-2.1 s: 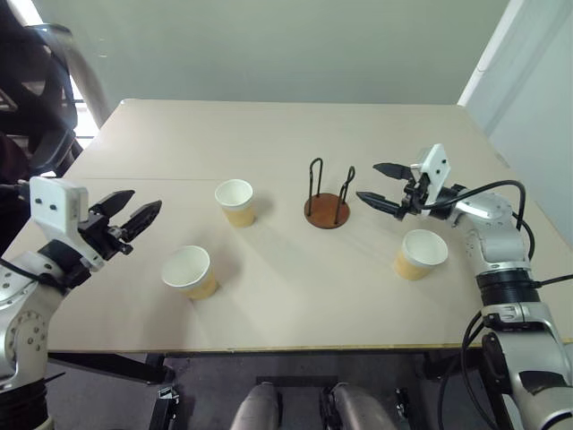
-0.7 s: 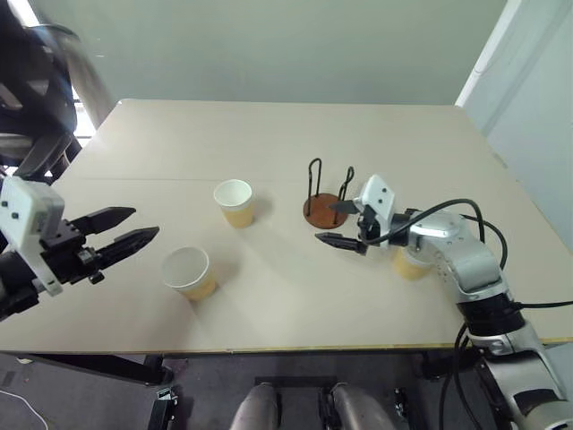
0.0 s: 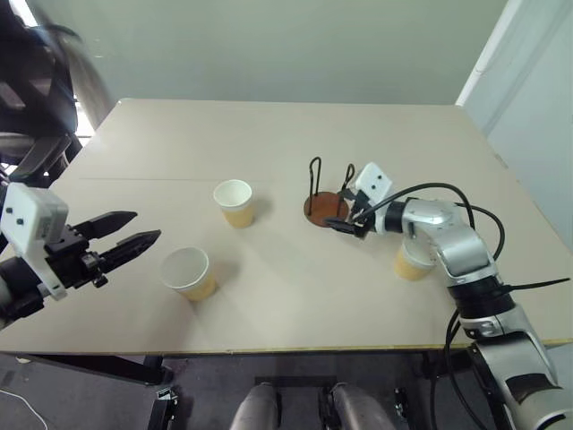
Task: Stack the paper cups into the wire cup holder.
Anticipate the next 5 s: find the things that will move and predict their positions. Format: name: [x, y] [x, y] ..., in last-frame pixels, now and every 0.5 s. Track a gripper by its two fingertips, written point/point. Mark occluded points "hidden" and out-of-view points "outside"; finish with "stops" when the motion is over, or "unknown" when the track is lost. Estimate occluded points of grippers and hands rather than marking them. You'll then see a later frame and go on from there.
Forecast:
wire cup holder with wooden base: [328, 197] [327, 195] [326, 196] [323, 207] [314, 230] [307, 253] [304, 260] [301, 267] stops
left gripper: [138, 213]/[161, 231] [139, 216]/[163, 233] [136, 216]/[161, 233] [133, 217]/[158, 234] [132, 216]/[157, 233] [132, 217]/[157, 234] [133, 216]/[158, 233] [133, 215]/[158, 233] [135, 213]/[160, 231] [161, 225]/[178, 248] [183, 236]/[195, 263]
right gripper: [337, 193]/[322, 219] [341, 193]/[326, 221] [336, 193]/[325, 213] [327, 207]/[322, 217] [321, 230]/[318, 239] [315, 251]/[315, 262] [320, 245]/[321, 271] [324, 239]/[327, 280] [349, 211]/[358, 256] [393, 209]/[407, 259] [411, 228]/[429, 277]

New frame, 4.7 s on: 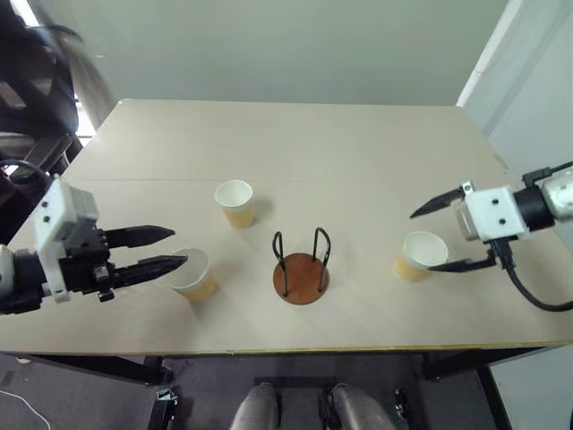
yellow and white paper cup: [420, 255] [420, 255] [420, 255] [419, 254] [419, 254] [396, 232] [339, 211] [314, 217] [314, 231] [309, 237] [306, 246]
left gripper: [176, 232]/[188, 258] [187, 239]/[199, 266] [197, 244]/[209, 273] [197, 244]/[208, 273] [196, 244]/[208, 272] [192, 241]/[204, 270] [191, 241]/[203, 270] [194, 238]/[204, 269] [196, 248]/[205, 281] [197, 257]/[206, 291] [183, 262]/[192, 294]
right gripper: [410, 217]/[427, 268] [411, 236]/[431, 283] [413, 252]/[433, 294] [410, 249]/[426, 283] [407, 246]/[419, 271] [405, 237]/[398, 251] [356, 216]/[345, 234] [331, 221]/[322, 240] [329, 236]/[323, 252] [323, 241]/[318, 256] [330, 227]/[332, 251]

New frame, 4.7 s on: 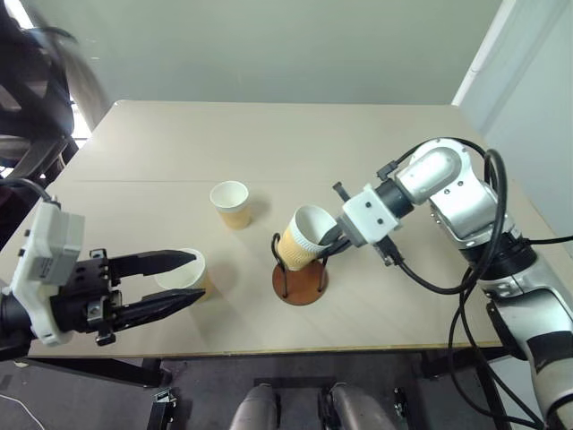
yellow and white paper cup: [307, 238] [305, 251] [302, 264] [302, 267] [302, 267] [302, 267] [305, 266] [305, 266] [309, 267] [313, 267] [314, 268]
yellow and white paper cup: [188, 275] [187, 276] [186, 277] [185, 278] [187, 276] [185, 270] [177, 243] [244, 214] [276, 221] [304, 227] [307, 232]
yellow and white paper cup: [233, 204] [233, 204] [233, 204] [231, 205] [233, 204] [232, 204] [236, 203] [236, 203] [244, 203] [252, 202] [252, 202]
left gripper: [197, 257]/[206, 290] [173, 265]/[184, 297] [150, 273]/[161, 304] [166, 272]/[175, 301] [182, 270]/[189, 297] [187, 273]/[197, 281] [177, 245]/[191, 258] [238, 215]/[251, 233] [269, 222]/[277, 240] [297, 226]/[303, 244] [301, 231]/[306, 249]
right gripper: [320, 242]/[316, 257] [338, 217]/[343, 247] [355, 191]/[371, 236] [353, 187]/[370, 236] [348, 185]/[365, 235] [347, 182]/[362, 232] [365, 189]/[380, 238] [391, 199]/[396, 228] [403, 203]/[405, 229] [415, 199]/[413, 237] [418, 193]/[413, 245]

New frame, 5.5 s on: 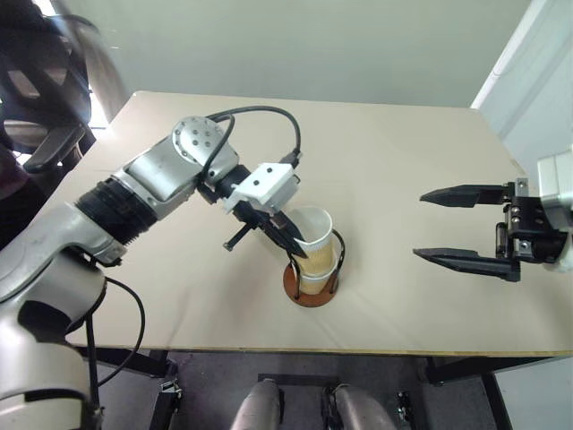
yellow and white paper cup: [311, 241] [316, 258] [309, 261] [319, 261] [317, 261] stops
yellow and white paper cup: [252, 202] [252, 202] [244, 204] [253, 201] [246, 198] [240, 163] [289, 183] [308, 214] [310, 233] [312, 243] [314, 254]
left gripper: [305, 241]/[308, 258] [319, 245]/[301, 270] [281, 169]/[275, 195] [244, 193]/[247, 210] [244, 199]/[253, 212] [233, 162]/[251, 182] [272, 175]/[291, 209] [293, 204]/[305, 237] [298, 223]/[306, 253] [311, 222]/[305, 251] [325, 219]/[304, 247]
right gripper: [419, 199]/[413, 250] [420, 200]/[412, 251] [421, 182]/[414, 234] [410, 179]/[405, 230] [412, 184]/[406, 234] [426, 186]/[423, 238] [428, 188]/[423, 241] [432, 192]/[423, 246] [437, 194]/[424, 250] [430, 195]/[418, 250] [423, 193]/[412, 248]

